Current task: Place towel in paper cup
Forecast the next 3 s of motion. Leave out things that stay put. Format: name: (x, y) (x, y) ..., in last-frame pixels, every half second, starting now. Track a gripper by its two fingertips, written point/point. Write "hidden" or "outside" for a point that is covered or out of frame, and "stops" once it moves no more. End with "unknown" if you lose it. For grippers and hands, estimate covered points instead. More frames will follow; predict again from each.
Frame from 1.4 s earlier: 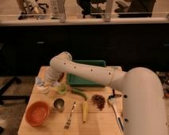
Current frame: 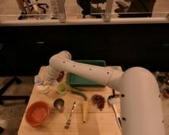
white-blue towel: (45, 81) (43, 80) (41, 80) (40, 80) (40, 81) stops
robot's right gripper: (43, 83)/(43, 82) (41, 82)/(41, 80) (38, 81)/(38, 80) (38, 82)/(37, 80) (37, 83)/(37, 82) (37, 84)/(37, 82) (38, 88)/(36, 78)

